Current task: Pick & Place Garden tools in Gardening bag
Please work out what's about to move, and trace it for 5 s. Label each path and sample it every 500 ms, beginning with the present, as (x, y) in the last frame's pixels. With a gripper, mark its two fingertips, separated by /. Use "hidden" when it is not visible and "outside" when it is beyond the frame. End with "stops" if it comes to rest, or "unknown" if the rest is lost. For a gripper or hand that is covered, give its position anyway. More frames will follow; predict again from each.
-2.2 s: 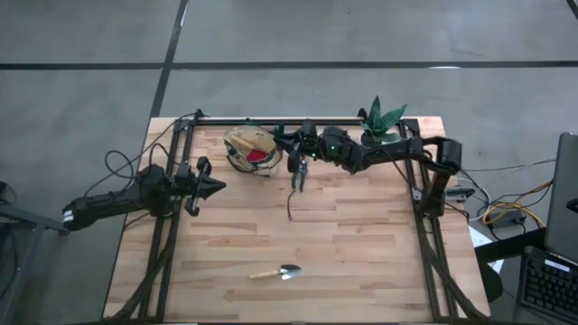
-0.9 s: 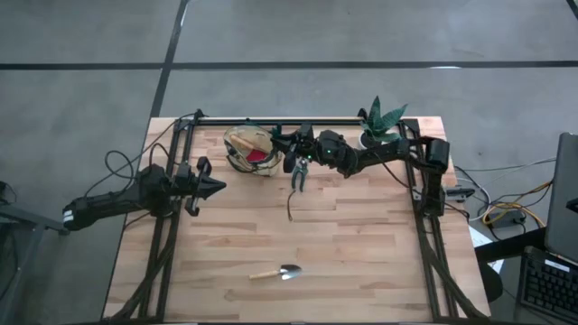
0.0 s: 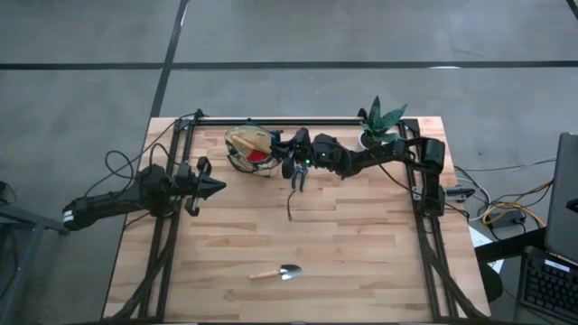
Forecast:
beige gardening bag: (254, 151) (255, 151) (256, 152) (256, 152) (256, 152) (256, 152) (256, 152) (256, 152) (259, 156) (264, 161) (265, 161)
robot's right gripper: (270, 146)/(271, 144) (269, 152)/(272, 146) (273, 156)/(276, 150) (273, 150)/(276, 144) (252, 152)/(256, 146) (239, 159)/(243, 154) (244, 164)/(246, 161) (252, 167)/(252, 167) (267, 173)/(267, 173) (279, 171)/(279, 171) (277, 171)/(277, 171)

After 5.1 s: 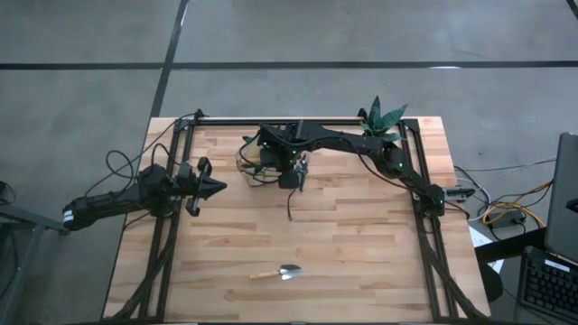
robot's right gripper: (277, 170)/(277, 170) (276, 175)/(276, 172) (272, 178)/(271, 167) (278, 175)/(277, 161) (290, 189)/(290, 177) (304, 201)/(308, 190) (301, 195)/(308, 187) (292, 189)/(301, 184) (300, 184)/(309, 180) stops

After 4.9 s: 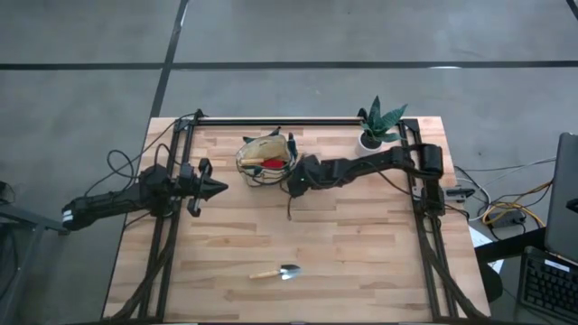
teal pruning shears with strap: (300, 172) (299, 173) (297, 183) (306, 198) (294, 196) (282, 195) (290, 209) (293, 220) (288, 216) (280, 208) (278, 207)
dark green handled garden tool: (292, 149) (292, 149) (283, 156) stops
robot's left gripper: (228, 188)/(228, 188) (228, 188)/(228, 188) (228, 188)/(228, 188) (228, 188)/(228, 188) (227, 185)/(227, 185) (223, 163)/(223, 163) (207, 161)/(207, 162) (211, 154)/(211, 155) (250, 173)/(247, 180) (268, 193)/(265, 201) (275, 197)/(273, 205)
robot's right gripper: (298, 184)/(308, 180) (301, 186)/(305, 183) (306, 193)/(308, 192) (313, 205)/(314, 204) (302, 208)/(304, 208) (287, 200)/(288, 200) (292, 212)/(293, 212) (300, 226)/(301, 226) (294, 220)/(295, 220) (285, 211)/(287, 212) (284, 211)/(285, 211)

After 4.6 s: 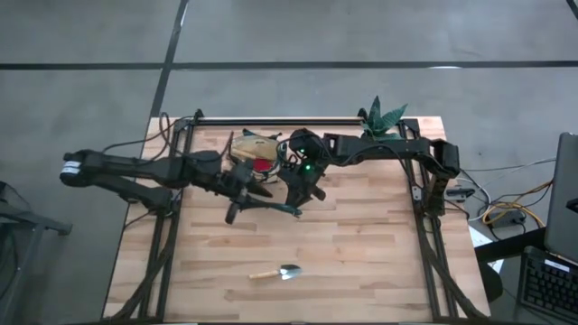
teal pruning shears with strap: (279, 207) (277, 207) (271, 202) (266, 197) (250, 183) (228, 142) (232, 135) (236, 135) (240, 136) (242, 143) (246, 155)
robot's left gripper: (271, 194)/(269, 202) (276, 198)/(274, 206) (278, 202)/(277, 206) (272, 201)/(271, 204) (249, 184)/(248, 187) (226, 137)/(226, 139) (229, 129)/(230, 132) (233, 130)/(234, 133) (238, 131)/(239, 134) (240, 136)/(240, 142) (236, 142)/(234, 148)
robot's right gripper: (285, 212)/(287, 212) (284, 211)/(285, 211) (283, 210)/(284, 211) (277, 199)/(280, 200) (262, 164)/(264, 162) (253, 131)/(255, 126) (245, 120)/(247, 115) (242, 121)/(246, 116) (243, 120)/(244, 117) (243, 125)/(243, 124) (245, 139)/(245, 138)

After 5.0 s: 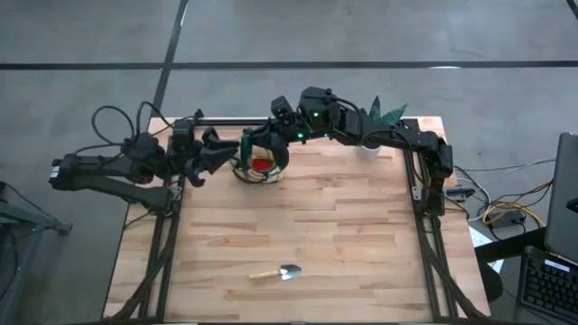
teal pruning shears with strap: (246, 155) (250, 171) (252, 176) (252, 178) (252, 179) (242, 175) (221, 160) (200, 145) (218, 147) (216, 142) (224, 145)
robot's left gripper: (236, 142)/(234, 148) (242, 151)/(239, 156) (253, 164)/(250, 168) (253, 169)/(251, 172) (252, 169)/(250, 171) (245, 166)/(244, 168) (220, 156)/(220, 159) (212, 143)/(214, 145) (220, 141)/(222, 143) (219, 136)/(221, 138) (225, 134)/(227, 136)
robot's right gripper: (245, 139)/(245, 138) (246, 158)/(246, 156) (247, 160)/(247, 158) (248, 161)/(248, 159) (248, 162)/(248, 161) (250, 162)/(250, 156) (255, 158)/(254, 151) (256, 153)/(255, 148) (260, 150)/(260, 145) (263, 148)/(263, 144) (264, 142)/(264, 140)

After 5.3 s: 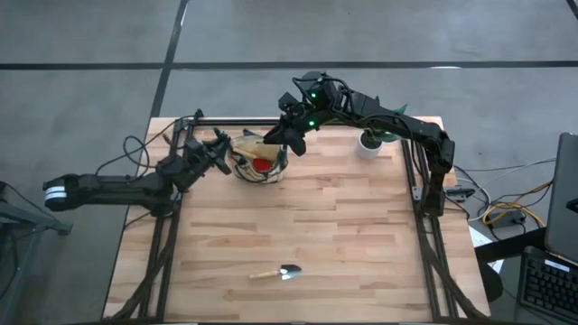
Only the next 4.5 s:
beige gardening bag: (258, 158) (265, 160) (272, 162) stops
teal pruning shears with strap: (226, 144) (231, 146) (236, 147) (241, 150) (236, 151) (233, 150) (238, 148) (242, 151) (241, 155) (240, 159)
dark green handled garden tool: (284, 156) (291, 158) (298, 159) stops
robot's left gripper: (227, 136)/(229, 137) (223, 135)/(226, 136) (235, 141)/(236, 142) (245, 146)/(246, 148) (238, 150)/(239, 152) (233, 145)/(234, 147) (239, 142)/(241, 144) (242, 145)/(244, 147) (235, 148)/(236, 150) (240, 153)/(242, 156)

